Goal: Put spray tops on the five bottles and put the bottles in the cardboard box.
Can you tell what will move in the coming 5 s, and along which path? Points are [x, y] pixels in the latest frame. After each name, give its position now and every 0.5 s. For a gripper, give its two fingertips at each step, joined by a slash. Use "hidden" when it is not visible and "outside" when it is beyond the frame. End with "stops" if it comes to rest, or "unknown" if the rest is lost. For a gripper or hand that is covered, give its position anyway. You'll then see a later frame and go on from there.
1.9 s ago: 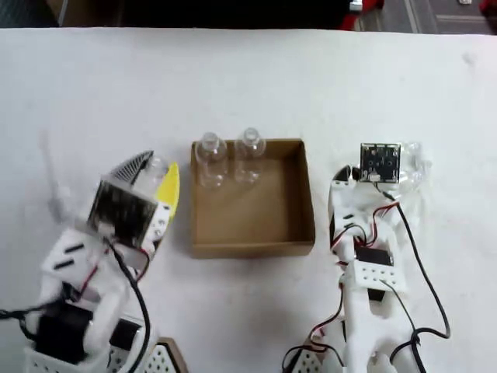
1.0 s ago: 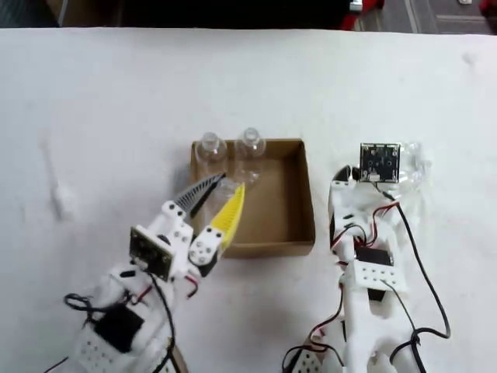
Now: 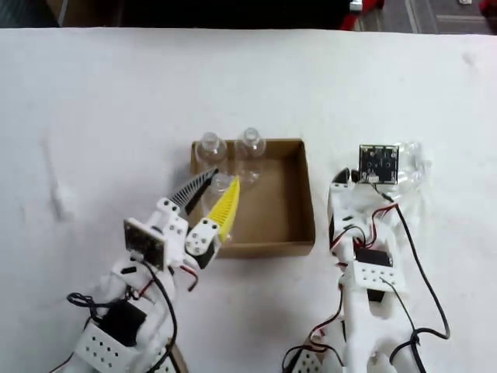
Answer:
clear plastic bottle: [218, 208] [224, 214] [221, 202] [218, 193] [219, 195] [221, 197] [221, 196] [212, 183] [218, 182] stops
left gripper: [218, 169]/[238, 176] [224, 166]/[245, 176] [223, 162]/[240, 169] [218, 152]/[236, 159] [221, 157]/[238, 163] [223, 158]/[240, 164] [223, 158]/[240, 164] [196, 141]/[217, 144] [203, 145]/[221, 148] stops
right gripper: [347, 168]/[353, 169] [347, 168]/[353, 169] [347, 168]/[353, 169] [347, 168]/[353, 169] [347, 168]/[353, 169] [322, 179]/[329, 179] [281, 198]/[288, 194] [228, 241]/[233, 235] [217, 231]/[221, 225] [223, 214]/[228, 210] [228, 208]/[234, 203]

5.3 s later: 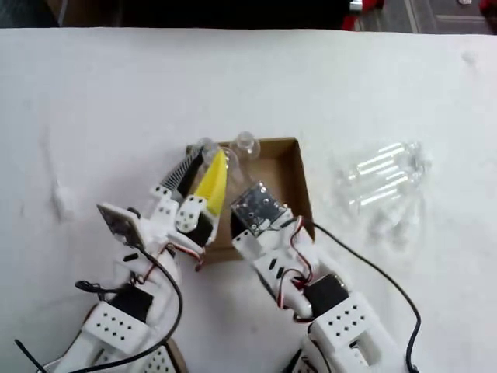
clear plastic bottle: [219, 179] [214, 190] [216, 200] [218, 210] [222, 211] [245, 213] [250, 214] [255, 214] stops
left gripper: [204, 146]/[222, 150] [202, 156]/[221, 161] [209, 167]/[227, 172] [216, 177]/[233, 183] [215, 181]/[254, 196] [217, 181]/[264, 204] [206, 181]/[247, 197] [196, 181]/[231, 190] [237, 190]/[263, 203] [269, 180]/[292, 192] [278, 185]/[293, 202]
right gripper: [232, 211]/[238, 205] [313, 180]/[320, 177] [325, 176]/[331, 175] [336, 172]/[342, 173] [336, 172]/[342, 173] [336, 172]/[342, 173] [337, 170]/[343, 171] [338, 168]/[344, 169] [358, 167]/[364, 169] [372, 167]/[378, 169] [372, 168]/[378, 170]

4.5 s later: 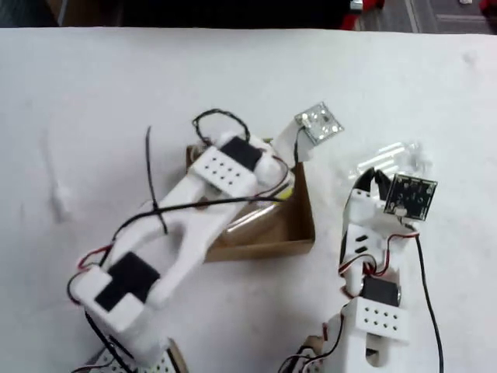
clear plastic bottle: [256, 215] [258, 214] [256, 209] [257, 208] [283, 209] [287, 191] [255, 203] [242, 180] [230, 180] [221, 195] [217, 204]
left gripper: [269, 180]/[292, 192] [278, 185]/[293, 202] [281, 187]/[291, 203] [285, 180]/[295, 196] [310, 165]/[327, 182] [300, 124]/[322, 134] [260, 132]/[285, 144] [227, 122]/[248, 131] [227, 140]/[245, 149] [217, 157]/[234, 165] [215, 168]/[232, 175]
right gripper: [372, 167]/[378, 169] [372, 168]/[378, 170] [372, 168]/[378, 170] [371, 166]/[377, 169] [365, 166]/[372, 168] [363, 166]/[369, 168] [363, 166]/[369, 168] [359, 166]/[365, 167] stops

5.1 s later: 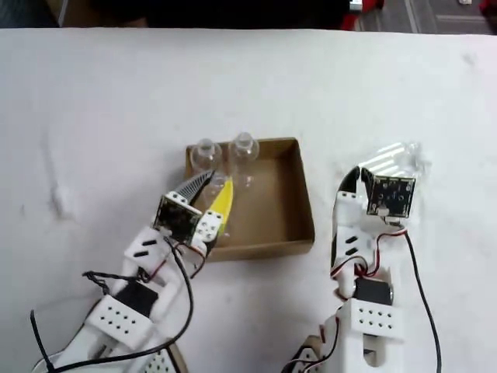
left gripper: [214, 170]/[231, 177] [215, 173]/[235, 181] [215, 174]/[244, 187] [215, 175]/[252, 194] [208, 176]/[254, 199] [179, 175]/[234, 198] [122, 175]/[152, 183] [107, 181]/[132, 187] [133, 187]/[150, 191] [141, 186]/[153, 189] [141, 186]/[154, 189]
right gripper: [358, 166]/[364, 167] [358, 166]/[364, 167] [354, 167]/[361, 168] [351, 168]/[357, 168] [348, 168]/[354, 169] [346, 167]/[352, 168] [351, 169]/[357, 170] [349, 181]/[356, 182] [326, 194]/[333, 193] [317, 197]/[324, 195] [350, 192]/[357, 192]

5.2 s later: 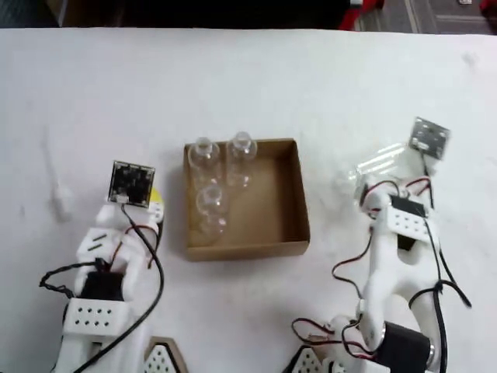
clear plastic bottle: [388, 185] [388, 185] [388, 185] [387, 185] [386, 186] [385, 177] [384, 167] [351, 126] [312, 133] [295, 148] [285, 149]
left gripper: [141, 186]/[155, 189] [141, 186]/[155, 189] [141, 186]/[155, 189] [141, 186]/[155, 189] [141, 186]/[155, 189] [142, 185]/[155, 188] [143, 184]/[156, 187] [154, 188]/[166, 192] stops
right gripper: [367, 190]/[374, 191] [403, 178]/[413, 187] [415, 163]/[428, 176] [414, 156]/[427, 172] [408, 162]/[420, 176] [411, 151]/[422, 165] [413, 141]/[423, 155] [367, 75]/[384, 82] [316, 75]/[338, 75] [286, 108]/[305, 103] [270, 114]/[288, 107]

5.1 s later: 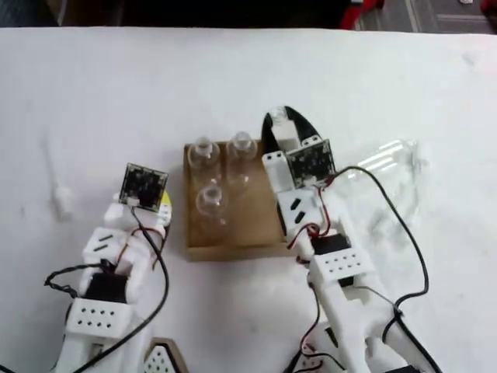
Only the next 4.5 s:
clear plastic bottle: [283, 148] [279, 155] [278, 156] [278, 158] [279, 156] [280, 153] [279, 156] [281, 158] stops
right gripper: [268, 113]/[286, 106] [265, 124]/[282, 120] [264, 127]/[281, 123] [262, 129]/[280, 125] [265, 126]/[282, 122] [268, 122]/[284, 118] [265, 127]/[282, 122] [267, 128]/[294, 118] [261, 142]/[294, 125] [268, 139]/[301, 126]

